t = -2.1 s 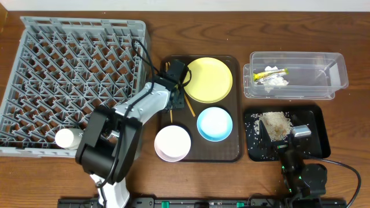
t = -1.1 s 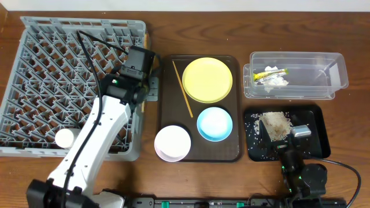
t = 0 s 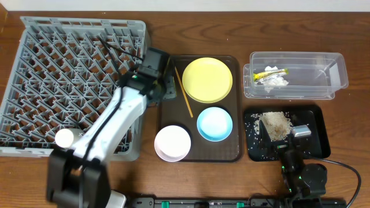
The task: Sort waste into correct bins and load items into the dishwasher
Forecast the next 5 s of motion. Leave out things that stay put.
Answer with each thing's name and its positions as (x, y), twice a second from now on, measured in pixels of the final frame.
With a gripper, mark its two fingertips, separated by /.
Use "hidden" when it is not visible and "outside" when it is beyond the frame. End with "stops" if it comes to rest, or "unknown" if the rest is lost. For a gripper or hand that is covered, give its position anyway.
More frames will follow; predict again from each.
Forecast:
wooden chopstick: (183, 89) (183, 89) (183, 89) (182, 89) (182, 89) (172, 81) (159, 52) (131, 61) hidden hidden (137, 80)
left gripper: (158, 88)/(165, 90) (173, 94)/(180, 94) (182, 98)/(189, 97) (182, 99)/(188, 98) (182, 100)/(187, 99) (172, 95)/(175, 95) (156, 77)/(159, 77) (129, 85)/(133, 85) (134, 90)/(140, 91) (168, 87)/(170, 94) (192, 110)/(199, 112)

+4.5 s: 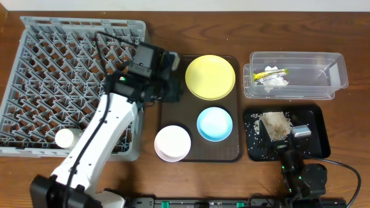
light blue bowl: (214, 124) (214, 124) (220, 126) (223, 127) (217, 124) (180, 93) (142, 82) (110, 76) (111, 81) (119, 90) (124, 95)
left gripper: (168, 87)/(170, 94) (192, 110)/(199, 112) (201, 121)/(210, 120) (204, 123)/(211, 122) (202, 122)/(208, 120) (161, 93)/(168, 92) (126, 83)/(131, 81) (97, 77)/(100, 73) (111, 85)/(116, 83) (136, 95)/(143, 98) (155, 107)/(163, 111)

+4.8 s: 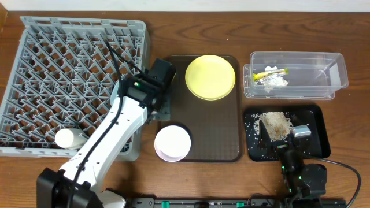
pale pink bowl: (172, 143) (179, 143) (185, 143) (192, 143) (200, 143) (205, 140) (196, 124) (135, 92) (76, 81) (83, 85) (97, 88)
left gripper: (151, 102)/(159, 106) (160, 116)/(168, 119) (168, 130)/(177, 131) (176, 141)/(185, 141) (182, 141)/(191, 139) (188, 139)/(195, 138) (179, 127)/(186, 126) (123, 97)/(128, 95) (64, 86)/(68, 83) (69, 87)/(72, 84) (83, 87)/(86, 84)

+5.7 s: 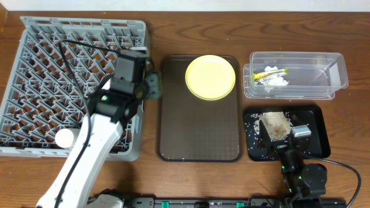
yellow plate: (210, 77) (210, 77) (223, 94) (214, 102) (217, 102) (201, 92) (120, 77) (69, 80) (50, 94) (37, 94) (35, 94)
left gripper: (132, 88)/(140, 92) (185, 87)/(193, 85) (196, 99)/(201, 96) (191, 107)/(197, 105) (191, 103)/(196, 100) (172, 95)/(176, 92) (107, 101)/(112, 99) (71, 97)/(75, 95) (51, 98)/(55, 95) (46, 94)/(49, 92) (50, 91)/(53, 89)

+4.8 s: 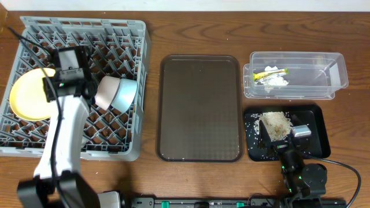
yellow plate: (36, 94) (34, 94) (32, 93) (46, 99) (50, 102) (55, 100) (52, 101) (51, 100) (47, 102) (47, 106) (45, 106)
left gripper: (49, 91)/(52, 89) (52, 91)/(55, 89) (53, 91)/(57, 88) (61, 93)/(66, 93) (67, 95)/(73, 96) (68, 95)/(73, 96) (67, 94)/(71, 95) (67, 92)/(70, 92) (66, 93)/(69, 94) (66, 98)/(69, 98) (65, 98)/(68, 98)

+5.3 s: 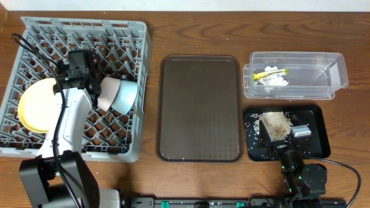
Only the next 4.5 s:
yellow plate: (44, 106) (46, 106) (49, 105) (48, 106) (46, 107) (84, 107) (91, 116) (98, 124) (96, 125) (96, 129)
left gripper: (64, 98)/(68, 98) (67, 98)/(70, 98) (70, 97)/(74, 98) (70, 97)/(73, 98) (68, 98)/(72, 98) (102, 99)/(106, 100) (110, 108)/(113, 109) (117, 117)/(121, 118) (120, 121)/(124, 122) (123, 123)/(126, 124)

